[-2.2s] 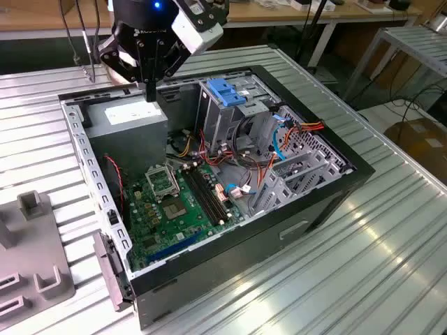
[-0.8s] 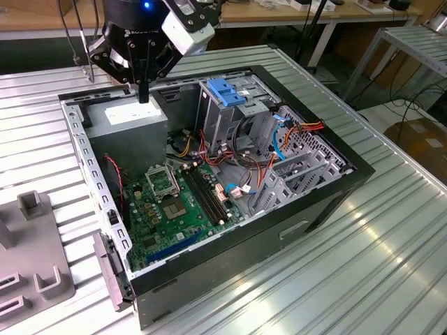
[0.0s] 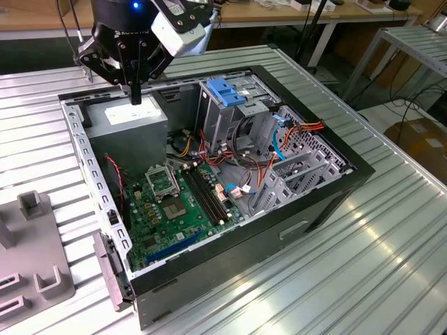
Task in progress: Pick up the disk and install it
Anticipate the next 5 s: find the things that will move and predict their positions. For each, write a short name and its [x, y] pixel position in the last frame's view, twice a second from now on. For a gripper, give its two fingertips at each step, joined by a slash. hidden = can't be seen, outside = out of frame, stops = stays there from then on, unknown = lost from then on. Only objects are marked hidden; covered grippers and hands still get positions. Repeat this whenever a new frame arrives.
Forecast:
gripper: [136, 103]/[136, 103] [132, 104]/[132, 104] [129, 105]/[129, 105] [125, 105]/[125, 105] [121, 106]/[121, 106] [118, 107]/[118, 107] [113, 108]/[113, 108] [108, 109]/[108, 109] [104, 110]/[104, 110] [100, 111]/[100, 111] [97, 111]/[96, 112]

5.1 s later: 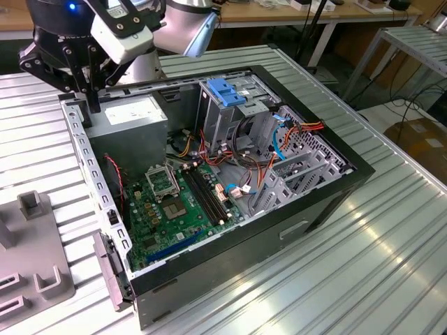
gripper: [96, 112]/[95, 112] [92, 112]/[92, 112] [89, 113]/[89, 113] [87, 114]/[86, 114] [84, 114]/[84, 114] [81, 115]/[80, 115] [78, 115]/[78, 116] [75, 116]/[75, 116] [73, 117]/[72, 117] [69, 118]/[68, 118] [64, 119]/[64, 119]

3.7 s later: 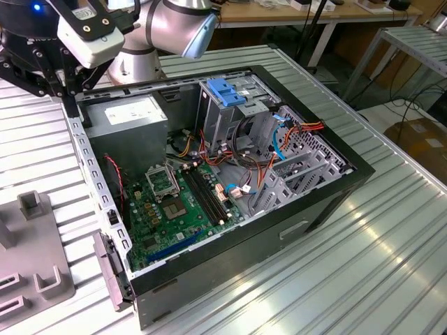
gripper: [74, 116]/[74, 116] [71, 117]/[71, 117] [67, 118]/[67, 118] [62, 119]/[62, 119] [57, 120]/[57, 120] [52, 121]/[52, 121] [46, 123]/[45, 123] [39, 124]/[39, 124] [30, 126]/[30, 126] [24, 127]/[24, 127] [19, 129]/[19, 129]

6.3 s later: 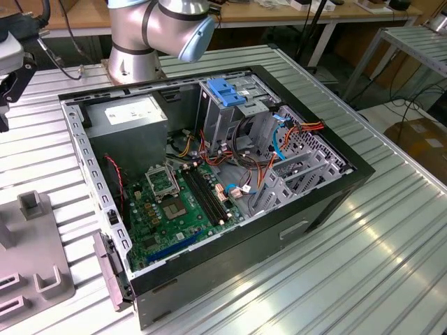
gripper: [4, 132]/[4, 132] outside outside outside outside outside outside outside outside outside outside

